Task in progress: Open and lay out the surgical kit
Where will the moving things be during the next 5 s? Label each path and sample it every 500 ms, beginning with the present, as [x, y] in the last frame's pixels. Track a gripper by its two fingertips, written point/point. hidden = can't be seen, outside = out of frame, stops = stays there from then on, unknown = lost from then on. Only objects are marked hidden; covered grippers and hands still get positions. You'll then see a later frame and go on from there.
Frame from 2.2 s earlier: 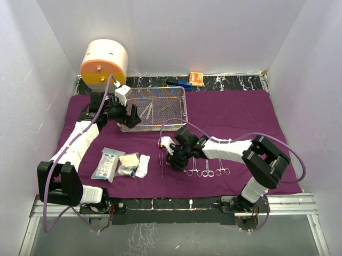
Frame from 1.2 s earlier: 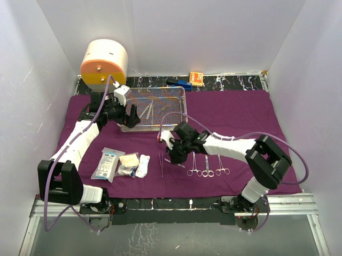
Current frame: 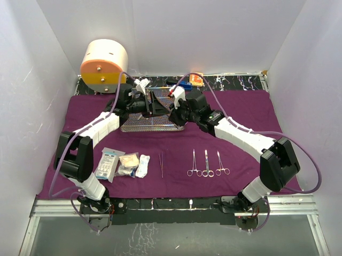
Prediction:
robot's left gripper: [163, 113]/[169, 111] [167, 113]/[169, 112] [169, 112]/[169, 112] [170, 117]/[170, 117] [170, 119]/[170, 119] [171, 117]/[171, 118] [169, 107]/[174, 108] [171, 110]/[176, 111] [173, 112]/[175, 113] stops
robot's right gripper: [169, 118]/[170, 117] [168, 119]/[169, 118] [167, 120]/[170, 118] [170, 126]/[176, 118] [167, 133]/[169, 129] [168, 128]/[168, 128] [172, 123]/[173, 123] [173, 122]/[174, 121] [173, 124]/[174, 123] [173, 125]/[174, 124] [174, 127]/[175, 126]

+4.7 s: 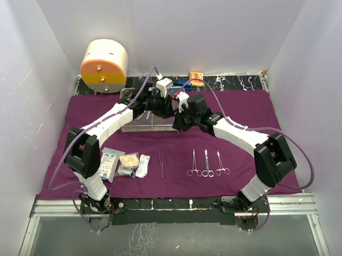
short steel tweezers: [176, 123] [176, 123] [175, 124] [171, 130] [170, 140] [170, 153] [170, 163] [170, 166] stops
robot's left gripper: [169, 111]/[175, 114] [170, 112]/[173, 114] [172, 114]/[173, 114] [172, 116]/[173, 117] [171, 134]/[172, 135] [172, 147]/[172, 148] [173, 153]/[173, 153] [173, 155]/[173, 156] [172, 157]/[172, 158] [172, 155]/[172, 157] [173, 139]/[174, 145]
robot's right gripper: [173, 126]/[175, 126] [174, 127]/[175, 126] [173, 127]/[174, 126] [173, 128]/[180, 123] [193, 127]/[200, 123] [197, 127]/[203, 123] [197, 128]/[203, 124] [197, 128]/[203, 125] stops

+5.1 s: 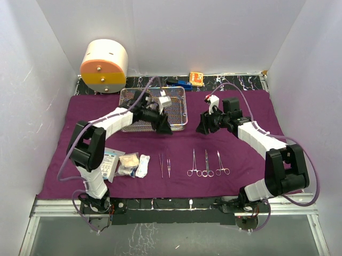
pointed steel tweezers: hidden [164, 109] hidden hidden [164, 109] [164, 107] [165, 100] [169, 99] [170, 102] stops
robot's left gripper: [170, 128]/[173, 133] [152, 99]/[158, 103] [158, 103]/[164, 107] [163, 107]/[167, 110] [164, 107]/[165, 109] [164, 107]/[164, 108] [163, 93]/[163, 93] [170, 97]/[171, 98] [170, 102]/[170, 103] stops
robot's right gripper: [196, 130]/[202, 126] [199, 127]/[205, 123] [202, 126]/[208, 122] [201, 126]/[207, 123] [201, 127]/[207, 123] [201, 124]/[207, 121] [194, 109]/[201, 105] [178, 96]/[185, 94] [177, 95]/[181, 96] stops

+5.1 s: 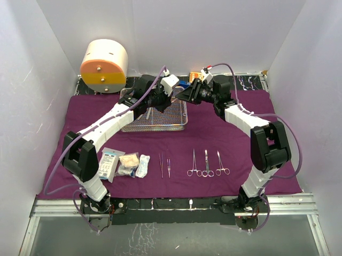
pointed steel tweezers: [170, 102] [171, 102] [171, 103] [175, 114] [180, 136] [174, 167] [174, 168] [174, 168] [174, 167] stops
robot's left gripper: [171, 103]/[172, 104] [171, 103]/[172, 104] [171, 103]/[172, 104] [170, 106]/[175, 113] [150, 98]/[159, 110] [150, 102]/[159, 114] [151, 102]/[159, 114] [152, 103]/[160, 115] stops
robot's right gripper: [176, 96]/[179, 97] [176, 98]/[178, 99] [176, 97]/[176, 98] [178, 100]/[179, 100] [179, 132]/[180, 132] [173, 157]/[173, 157] [173, 159]/[173, 158] [172, 158]/[173, 158] [173, 158]/[173, 158] [173, 157]/[174, 157] [173, 155]/[174, 155]

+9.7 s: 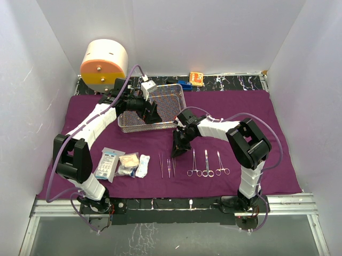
robot's left gripper: [154, 109]/[162, 120] [154, 109]/[162, 120] [154, 109]/[162, 120] [154, 109]/[162, 120] [154, 109]/[162, 120] [148, 106]/[160, 115] [139, 100]/[154, 108] [144, 97]/[154, 101] [146, 100]/[151, 103] [147, 101]/[149, 102] [147, 102]/[148, 103]
robot's right gripper: [171, 156]/[172, 157] [172, 157]/[173, 157] [172, 158]/[174, 158] [171, 158]/[174, 158] [170, 154]/[173, 154] [172, 131]/[177, 131] [199, 105]/[211, 105] [209, 104]/[223, 101] [208, 107]/[221, 104] stops

